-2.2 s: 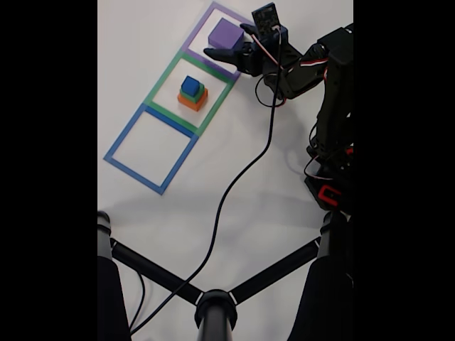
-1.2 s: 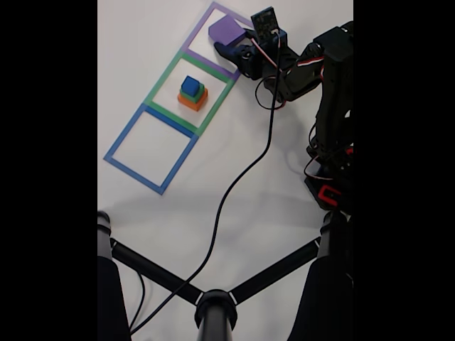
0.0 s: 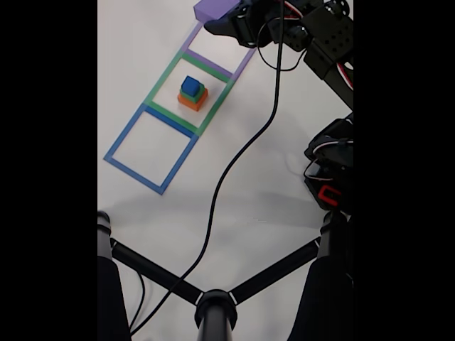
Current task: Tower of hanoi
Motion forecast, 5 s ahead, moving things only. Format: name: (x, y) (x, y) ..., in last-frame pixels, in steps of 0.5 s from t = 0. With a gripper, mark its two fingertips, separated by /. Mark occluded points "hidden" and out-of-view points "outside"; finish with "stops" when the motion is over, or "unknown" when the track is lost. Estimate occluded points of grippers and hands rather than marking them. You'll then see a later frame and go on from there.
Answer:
purple cube: (215, 8) (213, 48) (211, 88) (191, 117) (162, 136) (152, 144) (149, 147) stops
black robot gripper: (204, 26)/(232, 4) (207, 69)/(228, 36) (209, 113)/(225, 68) (191, 140)/(203, 97) (162, 155)/(172, 118) (152, 161)/(161, 127) (149, 165)/(157, 131) (148, 169)/(155, 133) (140, 170)/(146, 128) (149, 149)/(157, 110) (175, 116)/(186, 84)

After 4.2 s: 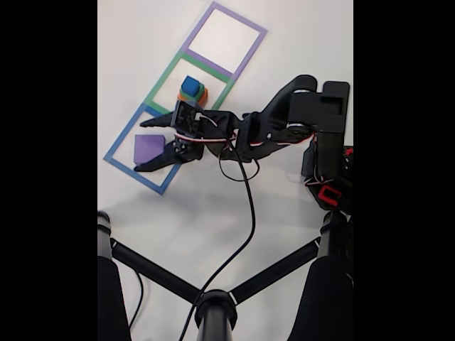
black robot gripper: (134, 169)/(140, 125) (160, 136)/(169, 99) (185, 103)/(198, 73) (211, 70)/(227, 48) (197, 85)/(216, 54) (183, 99)/(206, 59) (177, 104)/(200, 65) (176, 104)/(196, 71) (176, 103)/(192, 77) (182, 92)/(192, 77) (176, 88)/(188, 73)

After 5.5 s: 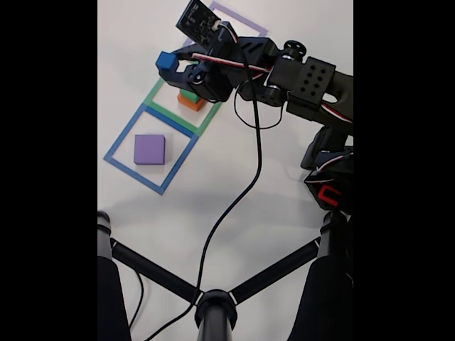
blue cube: (167, 62) (196, 70) (205, 97) (177, 122) (157, 139) (149, 145) stops
black robot gripper: (159, 71)/(171, 53) (188, 82)/(199, 61) (199, 111)/(206, 89) (172, 133)/(177, 113) (152, 149)/(157, 130) (144, 154)/(148, 137) (142, 156)/(146, 138) (143, 160)/(148, 139) (143, 147)/(147, 129) (143, 130)/(146, 118) (168, 106)/(172, 95)

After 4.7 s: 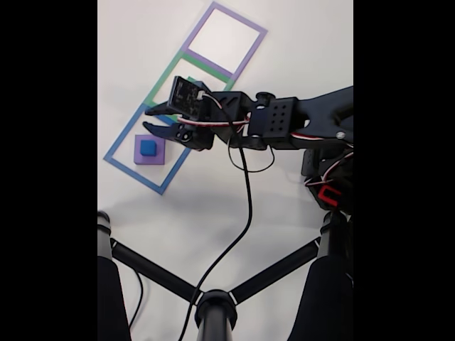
green cube: (192, 90) (192, 90) (192, 90) (192, 90) (192, 90) (192, 90) (192, 90) (192, 90) (192, 90) (190, 87) (186, 74)
black robot gripper: (143, 124)/(145, 113) (185, 94)/(189, 83) (228, 65)/(234, 52) (218, 76)/(230, 54) (194, 97)/(214, 64) (181, 112)/(204, 72) (177, 113)/(199, 73) (175, 112)/(196, 75) (177, 109)/(195, 78) (181, 95)/(194, 76) (176, 82)/(190, 64)

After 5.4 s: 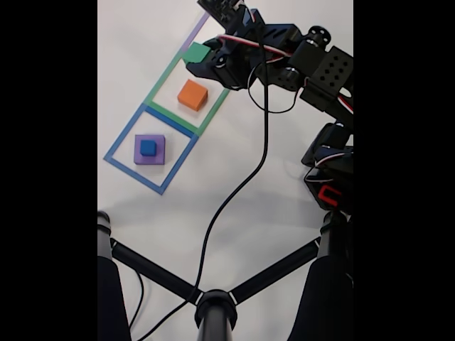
green cube: (197, 55) (242, 35) (249, 32) (243, 38) (239, 41) (234, 41) (229, 41) stops
black robot gripper: (186, 65)/(201, 45) (230, 45)/(247, 25) (237, 39)/(255, 24) (232, 43)/(250, 31) (227, 45)/(245, 34) (222, 45)/(240, 34) (217, 44)/(235, 33) (215, 45)/(234, 33) (211, 45)/(235, 31) (224, 44)/(237, 32) (232, 71)/(239, 60)

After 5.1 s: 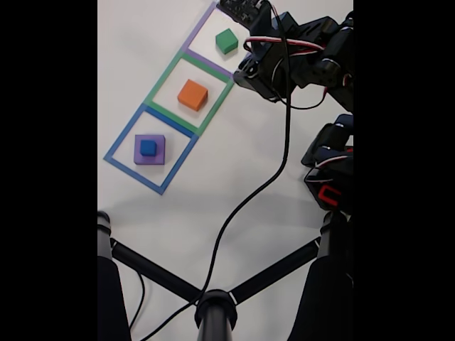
black robot gripper: (233, 77)/(239, 66) (225, 102)/(227, 90) (181, 153)/(191, 106) (167, 165)/(175, 115) (162, 169)/(168, 120) (147, 170)/(153, 121) (142, 177)/(146, 129) (139, 180)/(143, 133) (138, 172)/(143, 135) (138, 161)/(142, 138) (140, 155)/(143, 138)

